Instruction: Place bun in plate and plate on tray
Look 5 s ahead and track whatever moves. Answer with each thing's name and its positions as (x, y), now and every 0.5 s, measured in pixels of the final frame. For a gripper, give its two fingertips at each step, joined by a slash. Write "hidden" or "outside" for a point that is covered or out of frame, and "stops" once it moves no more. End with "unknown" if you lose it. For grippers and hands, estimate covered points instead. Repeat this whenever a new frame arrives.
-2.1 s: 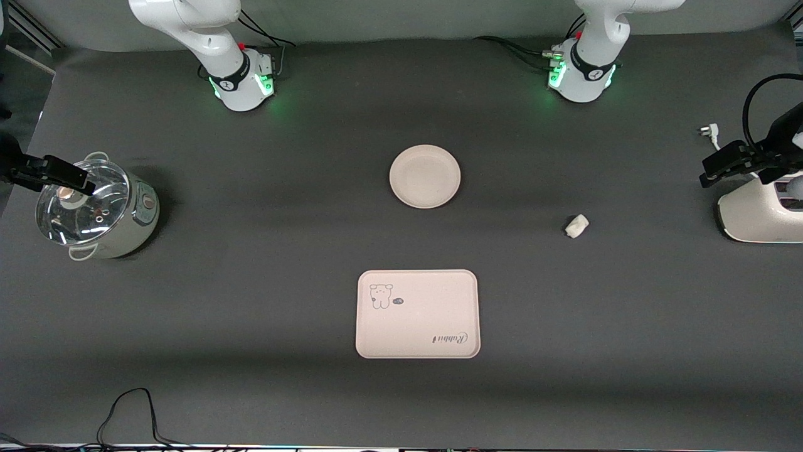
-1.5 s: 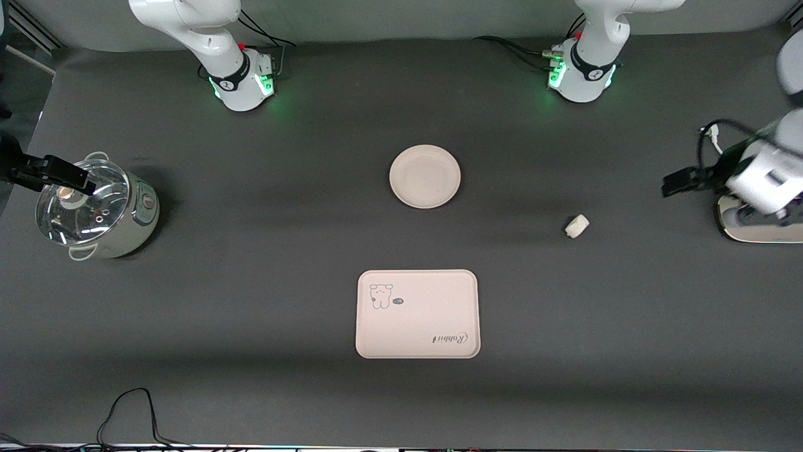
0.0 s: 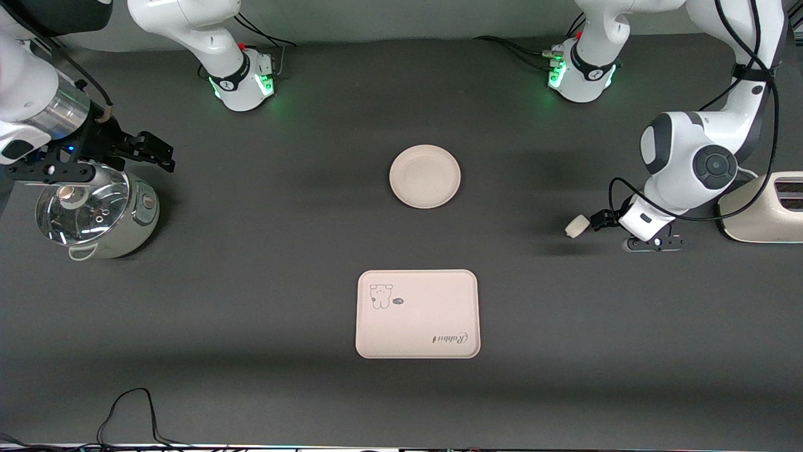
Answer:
robot's left gripper: (597, 227)/(632, 226) (595, 230)/(630, 229) (595, 230)/(630, 229) (588, 240)/(622, 239) (587, 238)/(622, 236) (587, 238)/(622, 236) (585, 227)/(619, 227) (593, 218)/(633, 219) (600, 216)/(640, 217) (568, 228)/(603, 229) (553, 227)/(582, 228)

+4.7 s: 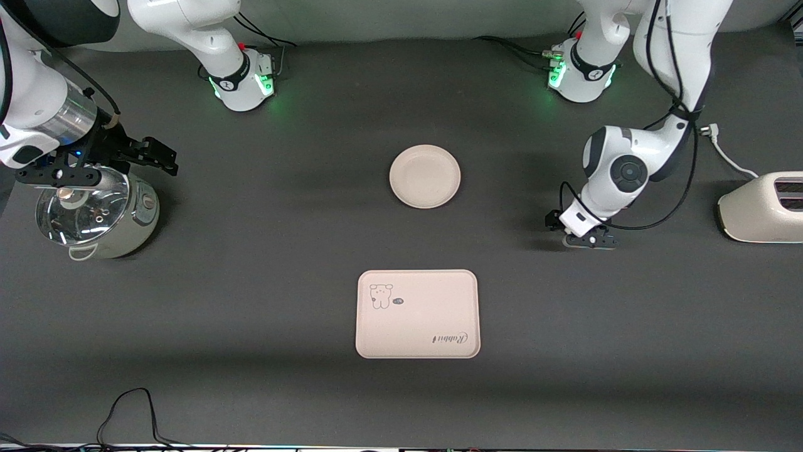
robot's left gripper: (553, 227)/(584, 229) (559, 226)/(576, 228) (508, 204)/(512, 204) (420, 163)/(431, 162) (418, 180)/(451, 176) (478, 206)/(515, 204) (602, 193)/(652, 195) (608, 199)/(657, 200) (609, 199)/(658, 199) (613, 198)/(664, 196) (619, 179)/(670, 176)
robot's right gripper: (130, 170)/(174, 172) (130, 170)/(174, 172) (130, 170)/(174, 172) (129, 170)/(174, 172) (129, 170)/(174, 172) (132, 172)/(176, 173) (255, 149)/(297, 152) (342, 136)/(383, 136) (369, 173)/(404, 175) (375, 188)/(406, 189) (373, 179)/(403, 178)

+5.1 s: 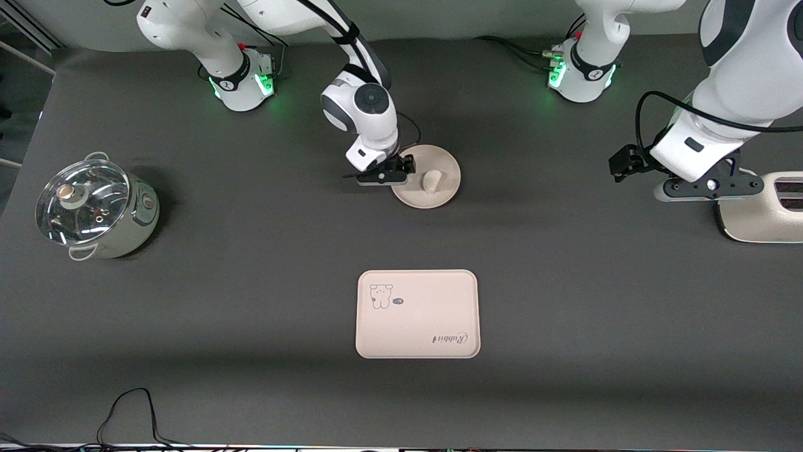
small white bun: (432, 182) (430, 182) (429, 182) (430, 187) (419, 188) (399, 267) (402, 325) (412, 324) (419, 318) stops
round beige plate: (425, 176) (423, 176) (422, 177) (423, 182) (411, 184) (392, 261) (395, 318) (404, 317) (411, 312) stops
robot's left gripper: (619, 177)/(670, 175) (618, 181)/(668, 179) (618, 176)/(669, 174) (625, 178)/(675, 175) (626, 178)/(676, 174) (629, 177)/(679, 173) (638, 178)/(687, 173) (649, 180)/(698, 173) stops
robot's right gripper: (374, 178)/(403, 178) (381, 180)/(392, 180) (387, 179)/(389, 179) (385, 186)/(386, 186) (371, 189)/(373, 188) (347, 263)/(348, 263) (351, 320)/(353, 320) (366, 315)/(367, 315) (375, 309)/(376, 309) (365, 307)/(383, 307) (306, 285)/(341, 289)

